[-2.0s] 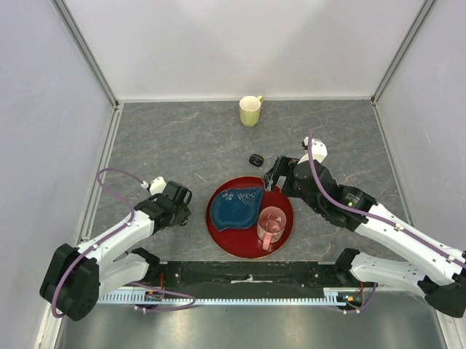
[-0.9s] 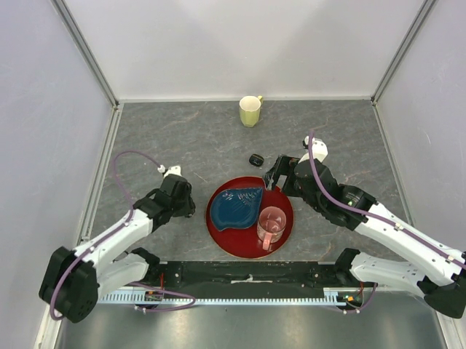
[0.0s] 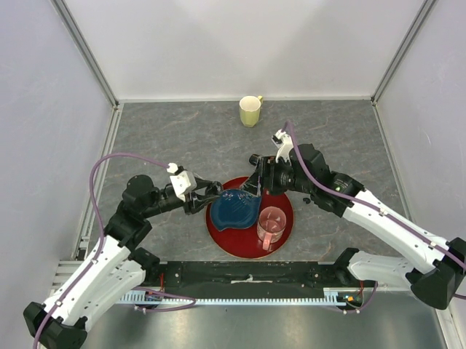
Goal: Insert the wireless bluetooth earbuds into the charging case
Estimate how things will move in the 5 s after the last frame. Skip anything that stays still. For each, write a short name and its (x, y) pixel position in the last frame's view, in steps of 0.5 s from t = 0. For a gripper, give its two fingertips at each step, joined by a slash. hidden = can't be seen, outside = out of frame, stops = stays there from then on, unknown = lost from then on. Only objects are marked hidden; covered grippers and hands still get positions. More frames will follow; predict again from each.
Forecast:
black earbud charging case: (216, 189) (230, 195) (237, 197) (239, 196) (241, 194) (247, 181) (254, 174) (249, 176) (246, 178) stops
robot's left gripper: (215, 184)/(219, 195) (235, 194)/(238, 206) (238, 192)/(241, 204) (240, 193)/(243, 204) (238, 187)/(243, 203) (230, 180)/(241, 203) (219, 167)/(234, 176) (237, 172)/(237, 182) (238, 174)/(236, 184) (248, 180)/(246, 188) (247, 176)/(247, 182)
robot's right gripper: (241, 187)/(257, 184) (235, 190)/(248, 186) (237, 194)/(247, 190) (238, 196)/(242, 194) (238, 195)/(242, 193) (250, 179)/(254, 177) (260, 173)/(264, 170) (254, 178)/(256, 175) (252, 179)/(254, 176) stops

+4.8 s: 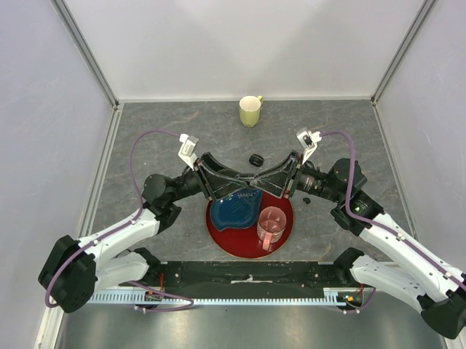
black earbud charging case: (245, 179) (246, 179) (247, 179) (244, 178) (239, 177) (238, 176) (237, 176) stops
robot's left gripper: (248, 177)/(247, 183) (250, 177)/(249, 183) (250, 178)/(250, 182) (245, 177)/(246, 181) (237, 174)/(240, 181) (236, 172)/(239, 179) (236, 173)/(239, 179) (236, 172)/(239, 179) (237, 173)/(240, 179) (236, 169)/(242, 183) (233, 169)/(240, 186)
robot's right gripper: (251, 180)/(253, 177) (251, 181)/(253, 178) (252, 181)/(254, 178) (253, 173)/(261, 167) (243, 168)/(252, 173) (238, 173)/(244, 181) (236, 174)/(241, 181) stops

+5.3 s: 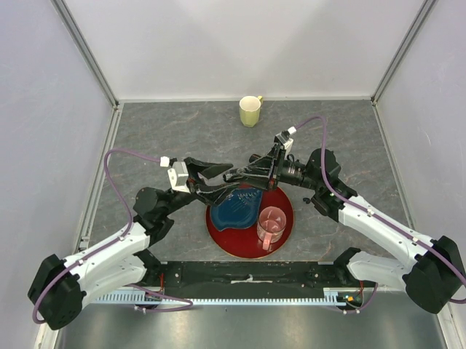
black earbud charging case: (234, 175) (235, 173) (235, 174) (235, 173) (236, 173) (236, 173) (238, 173) (240, 174) (242, 176) (242, 177) (244, 181)
robot's left gripper: (234, 165)/(241, 182) (239, 167)/(243, 179) (239, 166)/(244, 180) (240, 165)/(245, 180) (243, 170)/(245, 177) (243, 171)/(245, 177) (243, 173)/(245, 179) (245, 173)/(247, 180) (248, 176)/(249, 183) (250, 177)/(251, 183) (251, 183)/(251, 189)
robot's right gripper: (238, 172)/(238, 179) (239, 170)/(238, 177) (239, 171)/(238, 178) (239, 172)/(238, 178) (239, 170)/(238, 177) (243, 168)/(246, 177) (255, 169)/(267, 167) (254, 176)/(267, 171) (251, 177)/(263, 172) (249, 178)/(261, 173) (247, 174)/(259, 169)

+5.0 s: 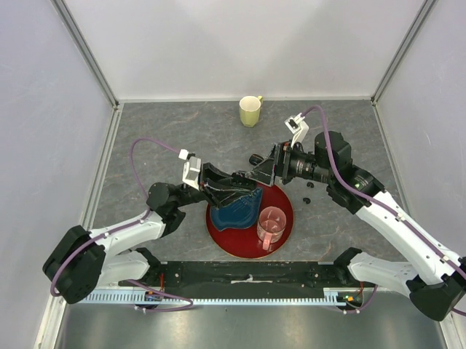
black earbud charging case: (244, 181) (242, 182) (238, 184) (234, 186) stops
robot's left gripper: (250, 184)/(251, 190) (249, 185)/(249, 192) (243, 188)/(244, 195) (240, 190)/(241, 197) stops
robot's right gripper: (247, 173)/(259, 169) (248, 171)/(260, 166) (277, 146)/(293, 146) (316, 169)/(327, 176) (311, 191)/(319, 196) (311, 192)/(317, 196) (308, 194)/(313, 197) (308, 196)/(311, 198) (308, 197)/(311, 199) (305, 198)/(308, 200) (304, 198)/(307, 200)

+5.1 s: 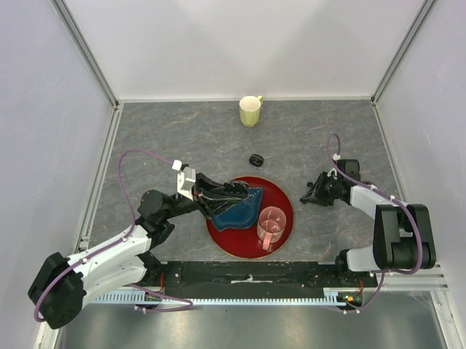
robot's right gripper: (304, 197)/(307, 200) (303, 196)/(304, 197) (300, 198)/(300, 198) (298, 199)/(298, 199) (297, 199)/(298, 199) (296, 199)/(296, 199) (306, 189)/(306, 189) (314, 198)/(314, 198) (311, 198)/(311, 198) (308, 198)/(309, 198) (307, 198)/(307, 198)

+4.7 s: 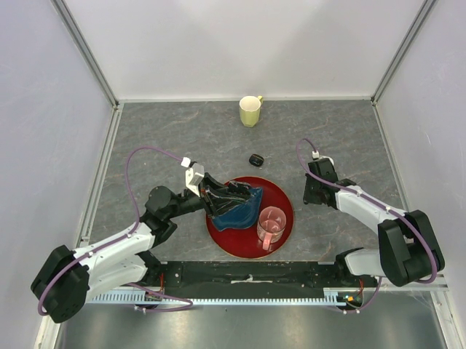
black earbud charging case: (240, 189) (240, 190) (240, 190) (239, 191) (240, 193) (245, 199) (248, 202) (249, 204) (250, 206) (248, 204) (247, 203)
small black earbud: (306, 201) (308, 202) (305, 195) (288, 182) (273, 174) (263, 193) (254, 200) (251, 202) (248, 205) stops
robot's left gripper: (244, 194)/(245, 199) (244, 195)/(245, 200) (243, 195)/(245, 200) (242, 195)/(244, 201) (244, 199)/(244, 205) (250, 204)/(249, 210) (253, 205)/(252, 212) (255, 208)/(253, 215) (255, 211)/(253, 218) (254, 208)/(252, 215) (253, 206)/(253, 212)
robot's right gripper: (307, 198)/(307, 198) (309, 199)/(309, 199) (305, 185)/(305, 185) (287, 156)/(287, 156) (276, 170)/(276, 170) (264, 188)/(264, 188) (251, 195)/(251, 195) (247, 199)/(247, 199) (245, 203)/(245, 203) (245, 203)/(245, 201) (243, 201)/(244, 197)

